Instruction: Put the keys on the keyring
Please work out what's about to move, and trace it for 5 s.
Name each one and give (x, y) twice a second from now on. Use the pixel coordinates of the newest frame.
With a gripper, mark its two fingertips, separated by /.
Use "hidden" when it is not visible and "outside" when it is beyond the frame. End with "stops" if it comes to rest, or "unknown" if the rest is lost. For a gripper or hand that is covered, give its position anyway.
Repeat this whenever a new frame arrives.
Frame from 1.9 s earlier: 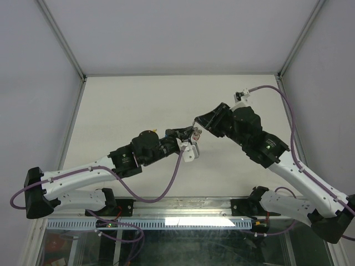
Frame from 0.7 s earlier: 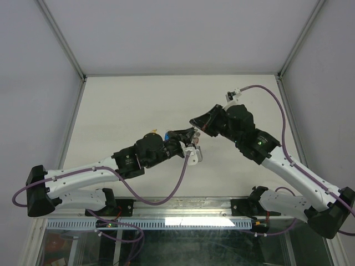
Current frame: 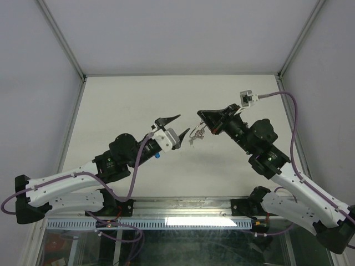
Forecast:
large wire keyring with keys: (197, 133) (199, 128) (199, 121) (200, 121) (202, 122) (200, 124) (195, 126) (190, 128) (188, 132) (188, 135) (192, 137)
robot's left gripper: (182, 116)/(190, 128) (192, 116)/(202, 129) (191, 110)/(202, 124) (199, 109)/(206, 116) (201, 106)/(207, 112) (203, 107)/(206, 109) (200, 106)/(201, 107) (193, 112)/(194, 113) (195, 125)/(196, 126) (196, 125)/(197, 127) (194, 117)/(198, 126)
robot's right gripper: (198, 111)/(198, 111) (201, 99)/(201, 99) (203, 95)/(203, 95) (200, 96)/(200, 96) (200, 97)/(200, 97) (199, 98)/(199, 98) (199, 104)/(203, 100) (208, 104)/(215, 100) (194, 112)/(201, 109) (194, 122)/(197, 121) (195, 123)/(195, 123)

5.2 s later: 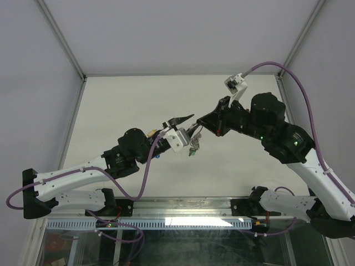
large wire keyring with keys: (195, 139) (196, 137) (193, 131) (192, 129) (182, 120) (169, 116) (152, 108) (138, 108) (133, 107) (132, 107) (135, 107)
robot's left gripper: (194, 115)/(199, 123) (196, 116)/(199, 121) (199, 119)/(199, 120) (197, 120)/(198, 122) (187, 112)/(188, 113) (171, 104)/(172, 105) (152, 95)/(153, 96) (132, 88)/(134, 88) stops
robot's right gripper: (198, 120)/(198, 120) (199, 118)/(199, 118) (198, 117)/(198, 117) (206, 116)/(212, 112) (207, 112)/(216, 109) (207, 116)/(215, 116) (183, 132)/(190, 131) (158, 139)/(164, 140) (145, 138)/(149, 141) (150, 140)/(154, 143) (153, 136)/(158, 139)

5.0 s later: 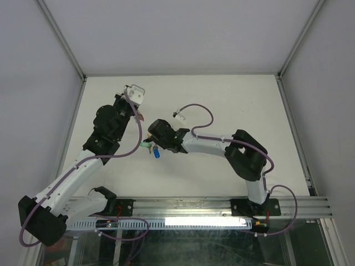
large wire keyring with keys: (135, 107) (136, 107) (136, 108) (136, 108) (136, 108) (136, 108) (136, 108) (135, 108) (136, 108) (152, 119) (168, 130)
key with green tag: (146, 146) (146, 146) (146, 146) (146, 146) (146, 146) (146, 146) (146, 147) (146, 147) (150, 138) (169, 138) (190, 138)
robot's left gripper: (131, 89)/(132, 90) (132, 91)/(133, 91) (133, 91)/(134, 91) (134, 91)/(135, 91) (133, 91)/(134, 91) (133, 91)/(134, 91) (133, 91)/(134, 91) (133, 91)/(134, 91) (133, 91)/(134, 91) (160, 104)/(161, 105) (183, 123)/(184, 124)
robot's right gripper: (153, 135)/(158, 139) (155, 135)/(159, 139) (151, 138)/(156, 141) (150, 139)/(154, 142) (150, 140)/(152, 142) (147, 141)/(150, 144) (148, 143)/(150, 144) (149, 144)/(149, 144) (151, 133)/(151, 133) (179, 133)/(179, 133) (217, 138)/(217, 138)

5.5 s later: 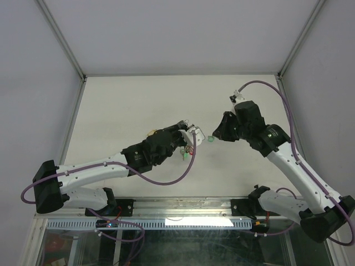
large wire keyring with keys: (186, 142) (181, 141) (178, 140) (175, 139) stops
key with green tag: (212, 139) (204, 134) (201, 133) (196, 141) (189, 139) (185, 139) stops
robot's left gripper: (184, 122)/(184, 123) (179, 125)/(179, 126) (180, 131)/(180, 132) stops
robot's right gripper: (214, 133)/(214, 133) (210, 122)/(210, 122) (202, 127)/(202, 127) (197, 134)/(197, 134) (186, 133)/(186, 133) (182, 131)/(182, 131) (182, 130)/(182, 130) (182, 130)/(182, 130) (183, 130)/(183, 130) (183, 129)/(183, 129) (185, 130)/(185, 130)

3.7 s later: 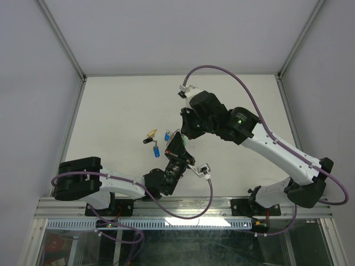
large wire keyring with keys: (175, 139) (175, 139) (175, 139) (175, 139) (176, 139) (180, 142) (183, 145) (183, 144) (174, 137) (176, 142) (177, 147)
key with green tag: (185, 139) (185, 140) (186, 140) (186, 140) (184, 137) (186, 140) (188, 141) (189, 140) (181, 129) (181, 137) (182, 144)
robot's left gripper: (180, 133)/(180, 133) (179, 133)/(180, 133) (179, 133)/(180, 133) (179, 133)/(180, 134) (179, 133)/(179, 133) (174, 126)/(174, 127) (185, 133)/(186, 134) (187, 133)/(188, 134) (179, 123)/(180, 124) (180, 127)/(180, 129) (182, 134)/(182, 135)
robot's right gripper: (183, 130)/(183, 130) (183, 130)/(183, 130) (184, 129)/(184, 129) (188, 130)/(188, 130) (189, 134)/(194, 132) (196, 128)/(203, 123) (183, 129)/(190, 124) (186, 129)/(191, 125) (202, 132)/(209, 127) (188, 142)/(192, 133) (183, 144)/(186, 136)

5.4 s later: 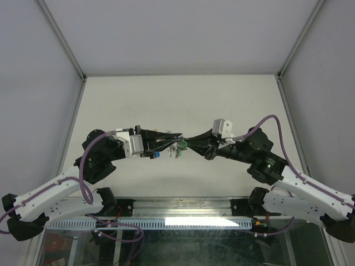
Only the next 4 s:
large wire keyring with keys: (177, 147) (190, 145) (202, 142) (210, 140) (215, 139) (220, 138) (228, 137) stops
key with green tag: (183, 145) (189, 144) (195, 144) (199, 144) (201, 143) (205, 139) (212, 135) stops
robot's left gripper: (183, 135)/(183, 137) (168, 124)/(172, 136) (164, 110)/(174, 126) (158, 92)/(172, 106) (147, 88)/(167, 97) (145, 91)/(165, 99) (144, 92)/(164, 100) (128, 93)/(148, 93) (117, 90)/(138, 89)
robot's right gripper: (181, 142)/(181, 141) (198, 132)/(198, 132) (206, 128)/(206, 128) (220, 131)/(220, 131) (207, 136)/(207, 136) (222, 131)/(222, 131) (239, 126)/(245, 129) (239, 111)/(253, 117) (244, 119)/(263, 122)

